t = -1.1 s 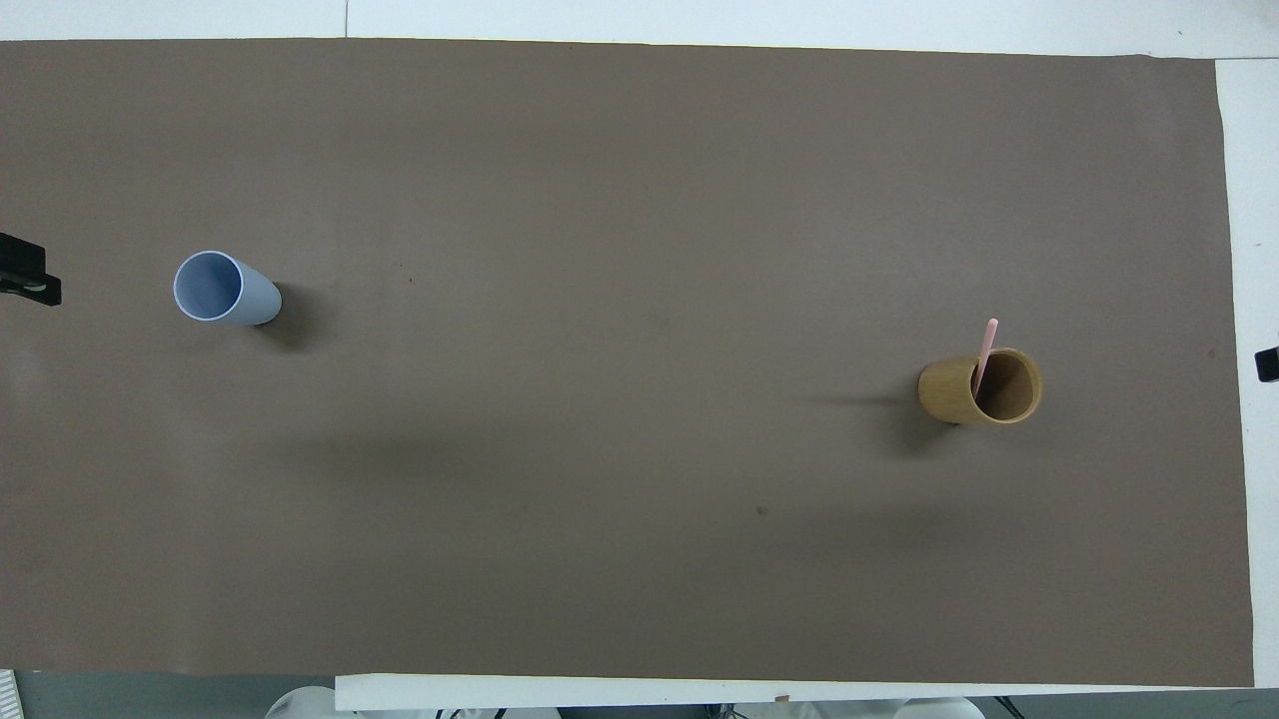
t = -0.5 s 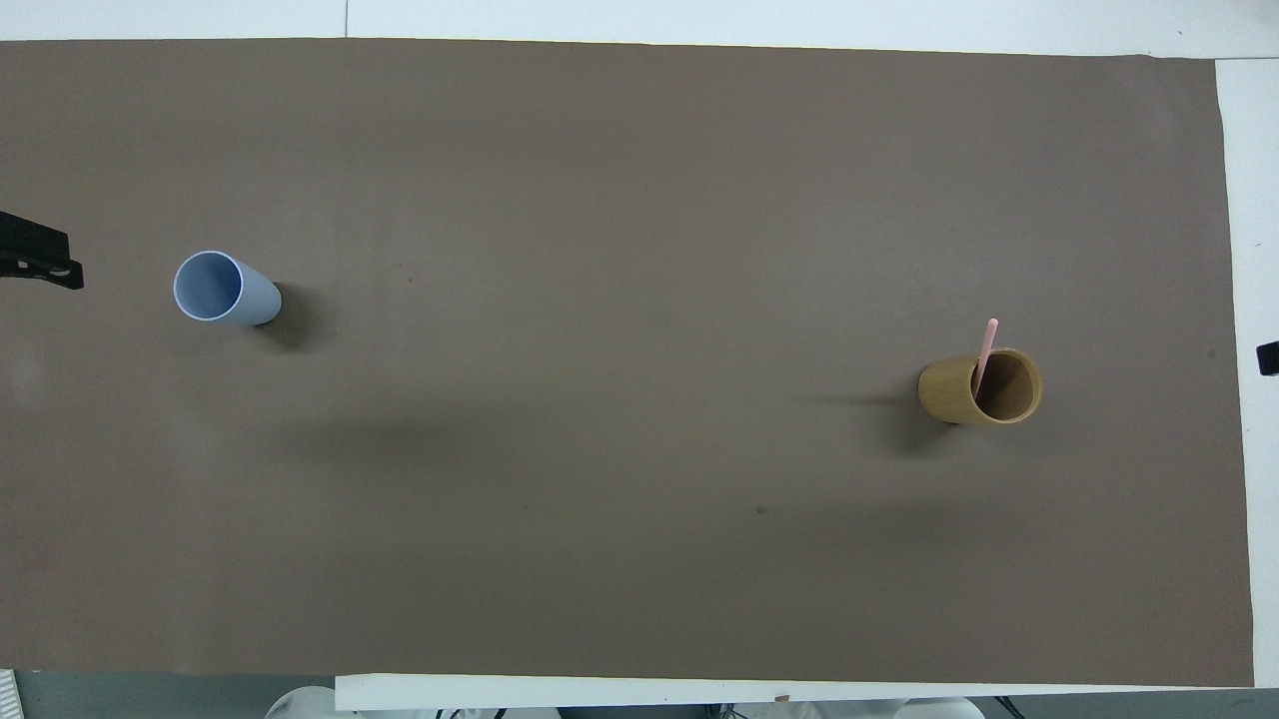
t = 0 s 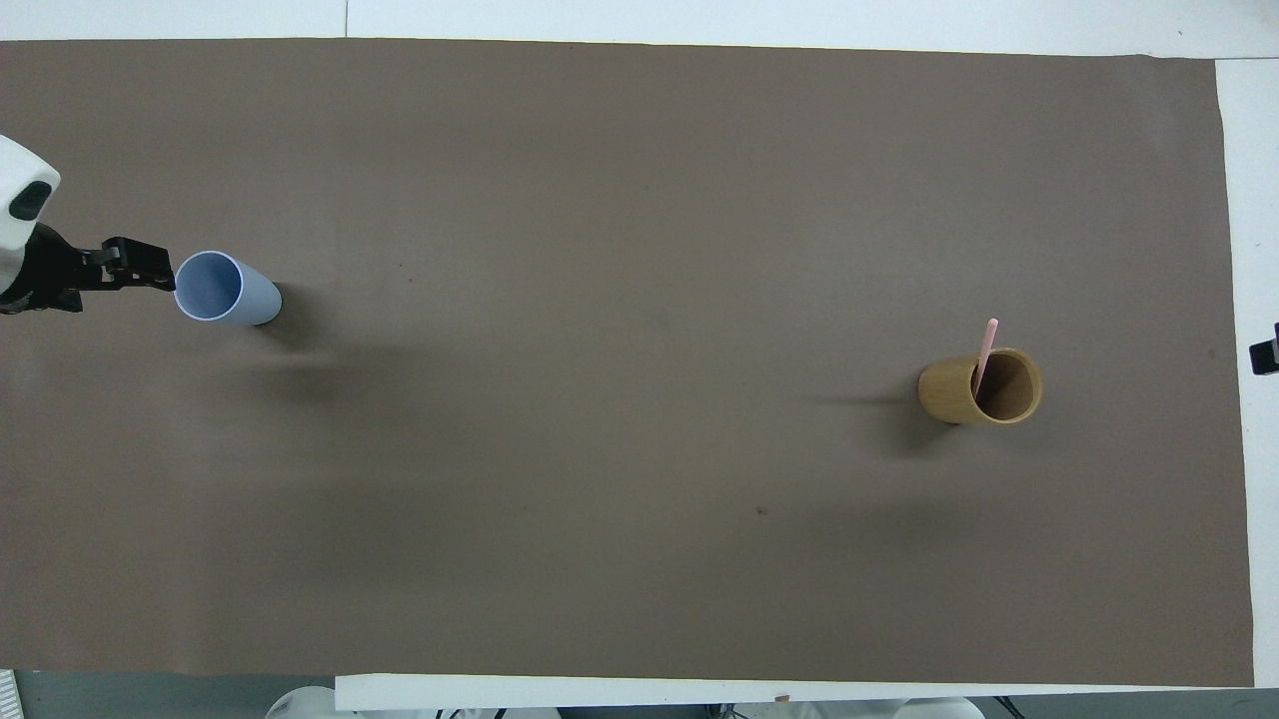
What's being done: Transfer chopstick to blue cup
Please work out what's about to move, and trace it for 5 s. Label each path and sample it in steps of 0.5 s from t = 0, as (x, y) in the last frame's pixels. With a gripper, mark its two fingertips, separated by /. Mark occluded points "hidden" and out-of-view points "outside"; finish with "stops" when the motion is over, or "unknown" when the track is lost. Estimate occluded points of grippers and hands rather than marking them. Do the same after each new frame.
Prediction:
blue cup: (226, 290) (226, 290) (258, 281) (376, 287) (523, 329) (538, 347) stops
pink chopstick: (981, 365) (981, 365) (981, 365) (981, 365) (981, 365) (981, 365) (985, 364) (1014, 362) (1061, 342) (756, 336) (592, 247)
robot's left gripper: (162, 280)/(75, 300) (197, 282)/(134, 302) (189, 279)/(185, 280) (370, 286)/(366, 288) (491, 336)/(487, 338) (517, 331)/(476, 351) (411, 278)/(334, 319) (129, 258)/(33, 286) (97, 277)/outside (91, 276)/outside (81, 276)/outside
robot's right gripper: outside/(1263, 360) (1262, 332)/(1156, 343) (1118, 304)/(1036, 344) (1058, 299)/(991, 347) (1023, 307)/(973, 346) (1004, 318)/(974, 342) (990, 330)/(981, 338) (1037, 322)/(1032, 327) (1128, 289)/(1120, 295) (766, 283)/(756, 287) (589, 176)/(578, 178)

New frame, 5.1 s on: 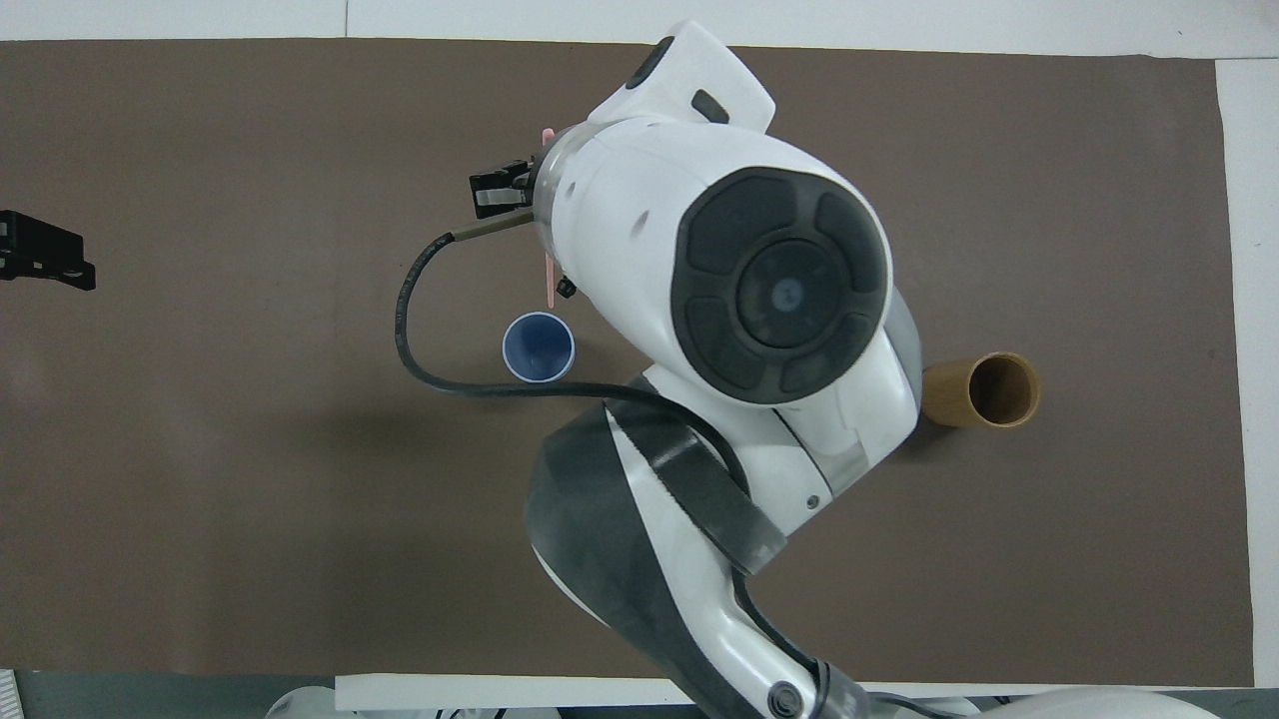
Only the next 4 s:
pink chopstick: (550, 220) (510, 251) (522, 270) hidden (508, 330) stops
robot's right gripper: (547, 163)/(537, 165) (515, 199)/(506, 201) (536, 233)/(527, 235) (557, 233)/(510, 244) (688, 171)/(578, 184) (1072, 215)/(946, 201) outside/(1246, 341) outside/(1233, 362) outside/(1219, 366)

